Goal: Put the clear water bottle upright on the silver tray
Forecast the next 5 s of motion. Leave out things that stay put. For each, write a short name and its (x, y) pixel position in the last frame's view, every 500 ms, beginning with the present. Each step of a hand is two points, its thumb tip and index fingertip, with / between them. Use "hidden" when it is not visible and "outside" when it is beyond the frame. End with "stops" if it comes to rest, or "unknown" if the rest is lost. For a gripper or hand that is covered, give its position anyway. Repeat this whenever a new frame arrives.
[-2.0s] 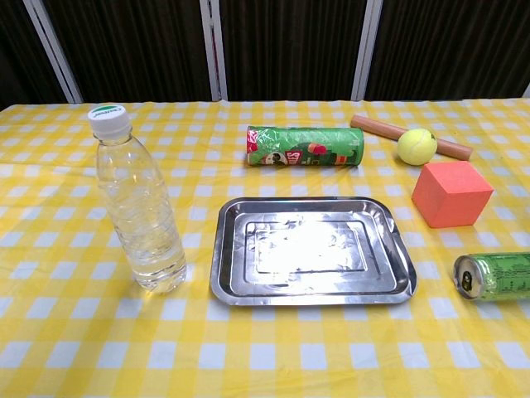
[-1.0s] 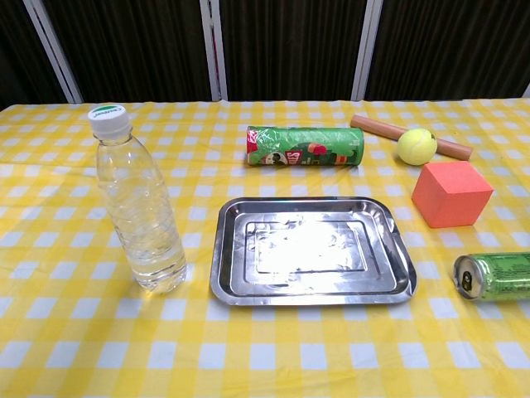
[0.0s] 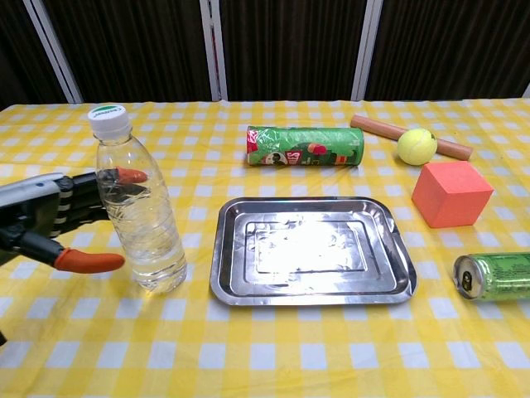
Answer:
clear water bottle: (139, 204) (181, 210) (162, 201) (99, 114) (162, 78) (232, 20) (195, 39) (179, 61) (203, 33) (200, 21) (148, 54)
robot hand: (123, 261)/(147, 177) (195, 254)/(203, 179) (181, 232)/(189, 196) (123, 142)/(140, 115) (183, 92)/(200, 76) (253, 1)/(268, 0) (217, 13)/(239, 6) (199, 52)/(224, 37) (218, 27)/(241, 20) (216, 8)/(238, 5) (167, 41)/(191, 29)

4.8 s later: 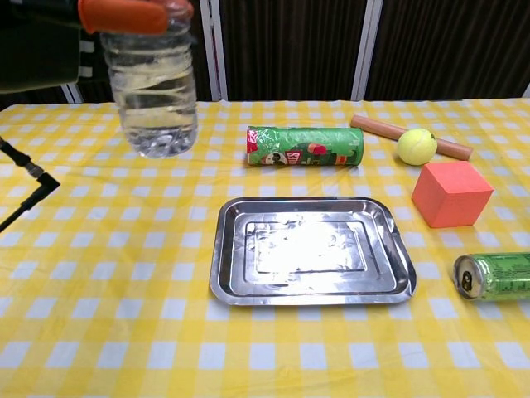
clear water bottle: (149, 43) (147, 69) (250, 93) (156, 72) (33, 66) (137, 91) (254, 135) (297, 177) (294, 190) (277, 192) (277, 192)
robot hand: (166, 19)/(192, 12) (168, 73)/(190, 56) (279, 103)/(288, 81) (180, 79)/(195, 59) (45, 75)/(72, 53) (154, 109)/(173, 84) (277, 159)/(283, 134) (318, 202)/(318, 177) (315, 219)/(315, 182) (275, 228)/(279, 167) (180, 216)/(194, 143)

